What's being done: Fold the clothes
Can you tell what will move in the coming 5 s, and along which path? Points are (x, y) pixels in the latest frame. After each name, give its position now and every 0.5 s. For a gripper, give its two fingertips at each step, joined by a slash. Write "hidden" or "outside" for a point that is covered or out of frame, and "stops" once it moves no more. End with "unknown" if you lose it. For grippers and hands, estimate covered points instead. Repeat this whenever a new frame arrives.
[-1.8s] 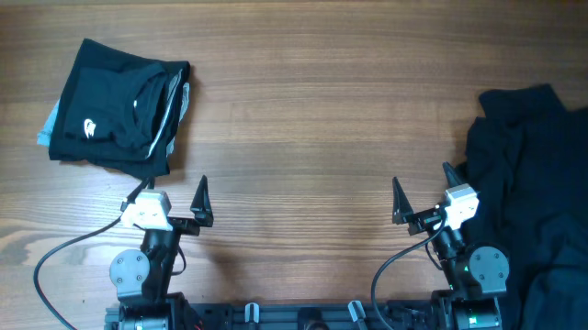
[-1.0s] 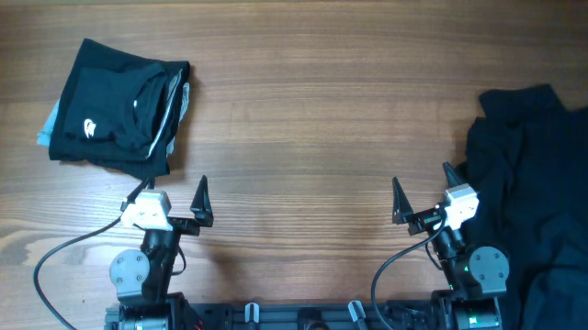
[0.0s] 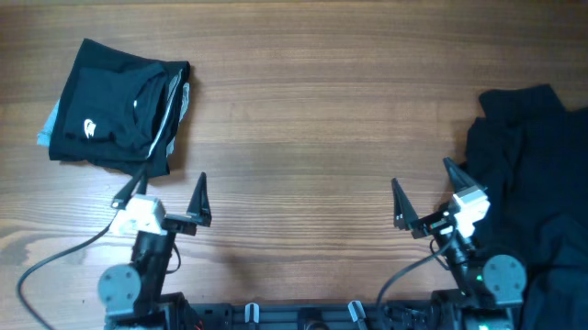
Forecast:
black polo shirt: (531, 202) (520, 204) (519, 204) (517, 204) (507, 202) (463, 196) (419, 190) (404, 185) (404, 180) (401, 167) (394, 163)
pile of unfolded black clothes: (540, 240) (540, 240) (540, 240) (540, 240) (539, 239) (532, 231) (524, 224) stops
robot's left gripper: (145, 164)/(198, 172) (143, 145)/(193, 144) (162, 137)/(207, 139) (163, 138)/(208, 139) (167, 139)/(210, 138) (167, 139)/(210, 138) (147, 131)/(196, 133) (143, 130)/(193, 131) (177, 139)/(220, 135) (180, 133)/(223, 130) (206, 134)/(245, 132)
robot's right gripper: (403, 169)/(453, 154) (391, 112)/(437, 106) (472, 87)/(506, 115) (473, 107)/(499, 133) (467, 135)/(468, 135) (498, 87)/(498, 88) (294, 124)/(309, 120) (431, 73)/(457, 88) (405, 92)/(423, 103) outside (409, 31)/(439, 43)

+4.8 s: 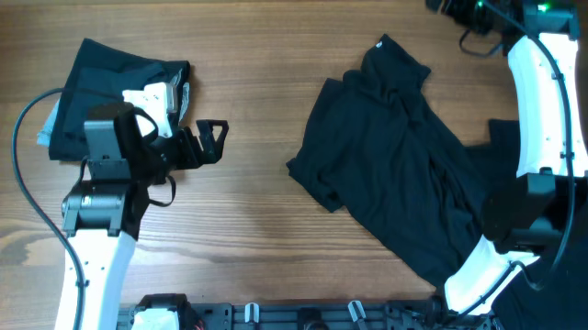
black polo shirt: (397, 163) (389, 162) (382, 161) (325, 166) (296, 169) (300, 158) (306, 139) (308, 132) (310, 128) (313, 124) (317, 120)
robot's left gripper: (182, 128)/(224, 125) (275, 153)/(303, 158) (295, 163)/(295, 163) (158, 139)/(161, 138) (155, 145)/(170, 138) (161, 139)/(178, 131) (171, 136)/(196, 127) (171, 136)/(197, 128) (174, 151)/(200, 142) (221, 149)/(222, 149) (207, 65)/(240, 59)
robot's right gripper: outside/(460, 12) (400, 42)/(429, 52) (401, 44)/(429, 54) (414, 82)/(446, 93) (350, 153)/(374, 152) (412, 46)/(419, 48) (390, 121)/(412, 126) (398, 104)/(398, 104) (414, 111)/(438, 121) (389, 115)/(413, 122) (388, 112)/(414, 119)

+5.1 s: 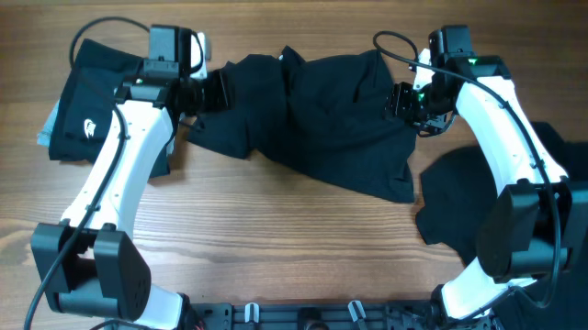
black polo shirt: (317, 120) (310, 121) (304, 121) (298, 122) (294, 124) (294, 124) (294, 123) (295, 119) (295, 114) (295, 111) (279, 122)
robot's left gripper: (212, 97)/(233, 93) (229, 150)/(248, 147) (229, 164)/(229, 164) (184, 140)/(193, 137) (195, 159)/(214, 153) (203, 158)/(212, 156) (211, 164)/(211, 164) (185, 138)/(185, 138) (184, 138)/(184, 138) (177, 123)/(177, 123) (35, 104)/(35, 104)
robot's right gripper: (388, 114)/(414, 121) (388, 116)/(415, 124) (390, 117)/(417, 124) (368, 172)/(389, 176) (361, 169)/(382, 173) (361, 168)/(382, 171) (361, 168)/(381, 171) (361, 175)/(381, 178) (352, 189)/(357, 190) (409, 127)/(410, 128) (522, 67)/(523, 67)

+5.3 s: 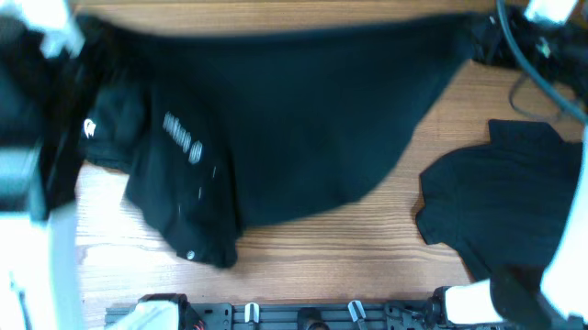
black polo shirt: (266, 124) (292, 46) (298, 60) (297, 106) (296, 137) (296, 137) (296, 137) (297, 136) (299, 134) stops
robot's left gripper: (94, 22)/(94, 22) outside (176, 117)/(176, 117) (179, 209)/(184, 207) (202, 163)/(209, 161) (234, 176)/(241, 176) (214, 195)/(219, 194) (208, 198)/(213, 197) stops
robot's right gripper: (476, 22)/(476, 22) outside (428, 125)/(429, 125) (412, 173)/(423, 176) (407, 110)/(422, 116) (394, 106)/(402, 109) (411, 104)/(422, 109) (409, 108)/(409, 109) (455, 63)/(468, 71) (423, 94)/(431, 98) (397, 96)/(397, 97)

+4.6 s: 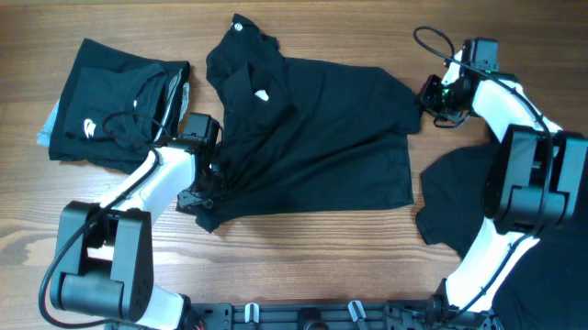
robot's left gripper: (207, 198)/(213, 197) (207, 198)/(214, 196) (207, 198)/(215, 196) (205, 198)/(216, 195) (205, 197)/(216, 194) (205, 197)/(216, 194) (205, 195)/(216, 192) (211, 190)/(221, 187) (209, 183)/(221, 179) stops
robot's right gripper: (419, 101)/(427, 106) (394, 87)/(395, 87) (441, 56)/(450, 65) (413, 68)/(422, 73) (407, 67)/(417, 77) (407, 75)/(407, 75) (453, 52)/(453, 52) (402, 82)/(410, 87) (382, 94)/(383, 94) (405, 89)/(421, 96) (388, 100)/(389, 100)

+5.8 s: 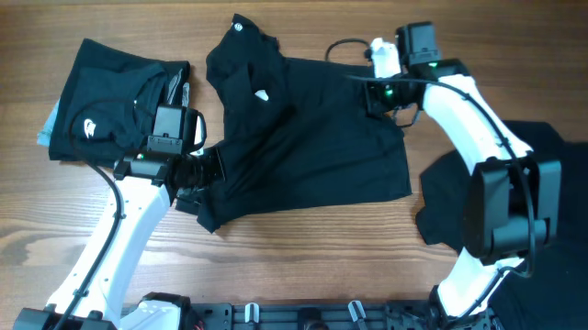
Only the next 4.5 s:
robot's left gripper: (206, 173)/(222, 169) (206, 173)/(222, 168) (206, 172)/(223, 168) (206, 172)/(222, 168) (206, 172)/(223, 168) (206, 172)/(223, 167) (205, 174)/(224, 169) (200, 172)/(225, 166) (191, 164)/(231, 157) (186, 170)/(222, 161)
robot's right gripper: (363, 98)/(371, 96) (418, 86)/(440, 96) (400, 90)/(417, 98) (394, 88)/(395, 89) (449, 34)/(455, 36) (450, 105)/(457, 109) (432, 194)/(433, 195) (502, 168)/(507, 178) (423, 177)/(438, 188) (409, 187)/(420, 196)

